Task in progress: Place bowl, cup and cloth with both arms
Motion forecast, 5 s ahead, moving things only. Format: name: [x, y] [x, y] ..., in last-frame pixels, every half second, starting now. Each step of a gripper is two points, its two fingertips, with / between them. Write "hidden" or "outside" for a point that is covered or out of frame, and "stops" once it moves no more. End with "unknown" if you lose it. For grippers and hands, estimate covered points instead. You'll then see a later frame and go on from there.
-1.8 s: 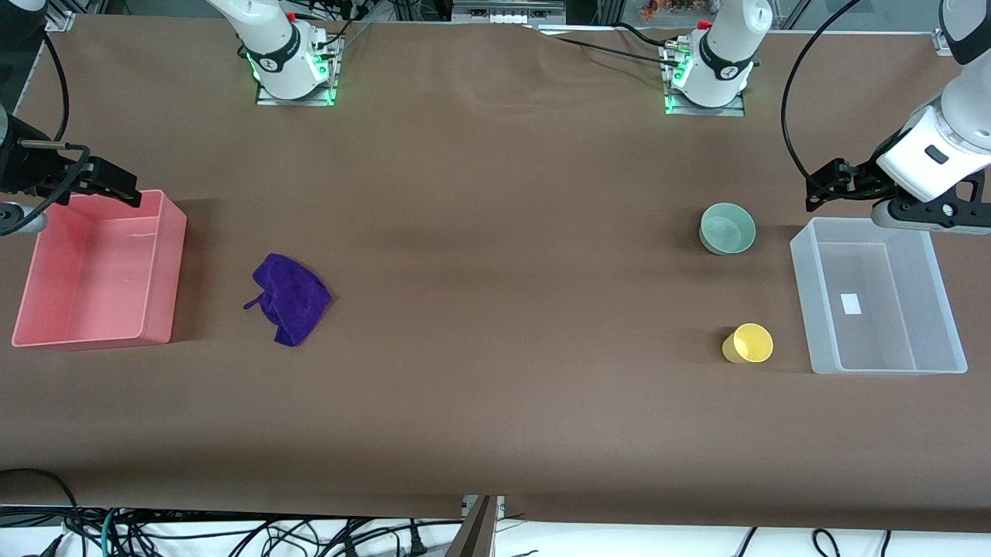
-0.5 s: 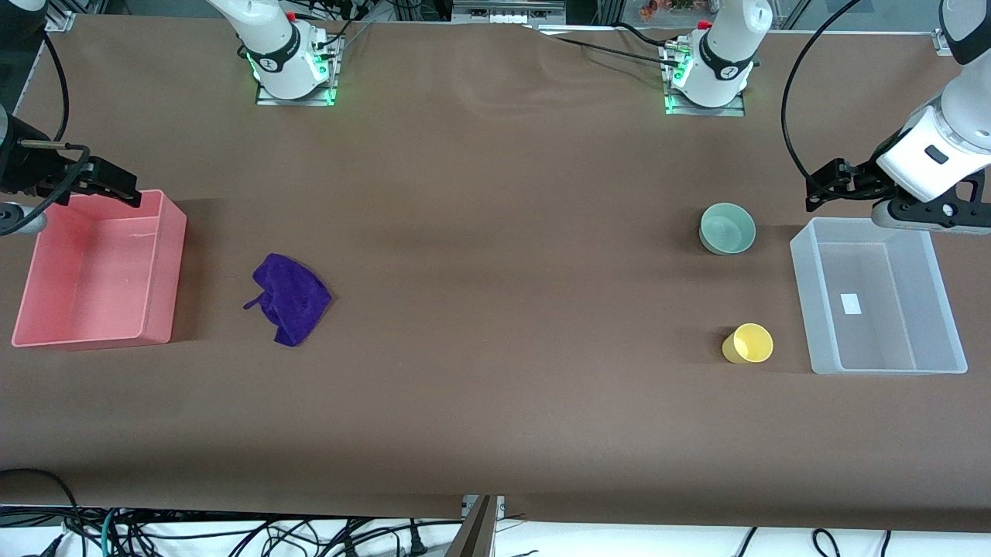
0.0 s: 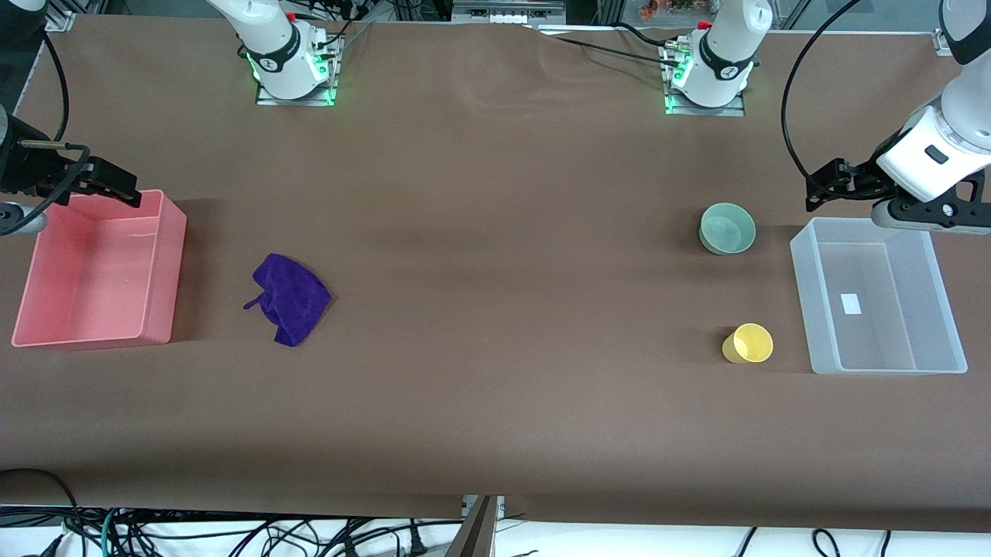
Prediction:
robot's left gripper: [810, 206]/[871, 211] [810, 206]/[871, 211] [810, 206]/[871, 211] [810, 206]/[871, 211] [810, 206]/[871, 211] [810, 206]/[871, 211] [811, 206]/[871, 211] [820, 211]/[877, 216] [747, 207]/[789, 224] [733, 228]/[763, 255] [728, 242]/[739, 254]
robot's right gripper: [70, 199]/[135, 201] [70, 199]/[135, 201] [70, 199]/[135, 201] [71, 200]/[136, 202] [80, 216]/[144, 218] [109, 234]/[168, 235] [136, 255]/[191, 255] [168, 277]/[219, 276] [227, 296]/[271, 294] [251, 293]/[291, 291] [260, 294]/[290, 293]

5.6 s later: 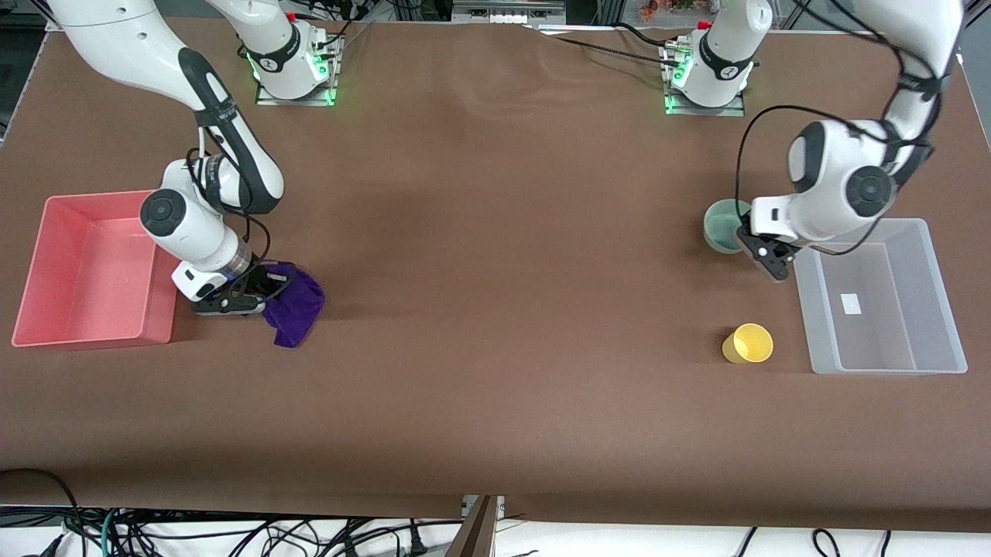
purple cloth: [290, 302] [191, 269] [115, 243] [110, 237] [106, 233] [125, 245] stops
green bowl: [729, 226] [820, 248] [886, 269] [872, 285] [859, 300] [859, 300] hidden hidden [859, 300] stops
yellow cup: [748, 344] [748, 344] [748, 344] [748, 344] [748, 344] [748, 344] [748, 344] [747, 340] [791, 302] [821, 291] [844, 288]
robot's left gripper: [748, 246]/[749, 247] [868, 244]/[869, 245] [903, 295]/[904, 296] [882, 310]/[892, 318] [881, 274]/[920, 303] [792, 317]/[836, 332] [754, 339]/[787, 348] [757, 345]/[759, 345] [801, 310]/[803, 311] [910, 281]/[912, 282] [884, 287]/[887, 288]
robot's right gripper: [274, 297]/[276, 297] [205, 278]/[207, 277] [55, 230]/[57, 229] [63, 229]/[66, 228] [83, 227]/[85, 226] [98, 239]/[111, 236] [43, 250]/[88, 240] [57, 254]/[112, 238] [110, 234]/[167, 224] [43, 203]/[110, 198] [49, 176]/[115, 172]

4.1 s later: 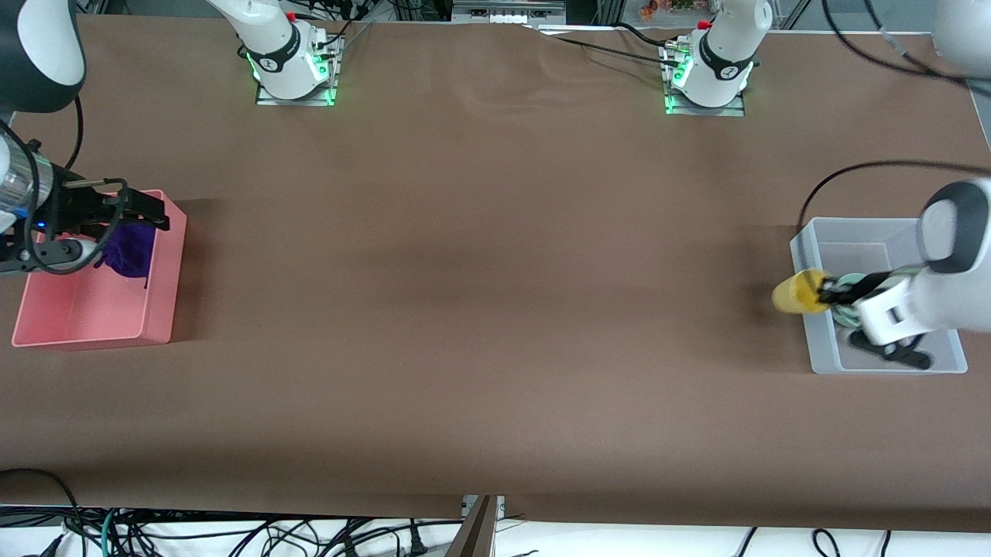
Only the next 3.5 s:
yellow cup: [802, 292] [825, 290] [848, 288] [866, 286] stops
robot's left gripper: [823, 296]/[825, 297] [909, 285]/[910, 286] [885, 289]/[889, 290] [887, 264]/[926, 279] [862, 208]/[924, 217] [842, 180]/[904, 187] [797, 187]/[856, 193] [803, 187]/[861, 191]
robot's right gripper: [105, 233]/[163, 224] [38, 188]/[106, 183] [50, 176]/[116, 173] [58, 180]/[123, 177] stops

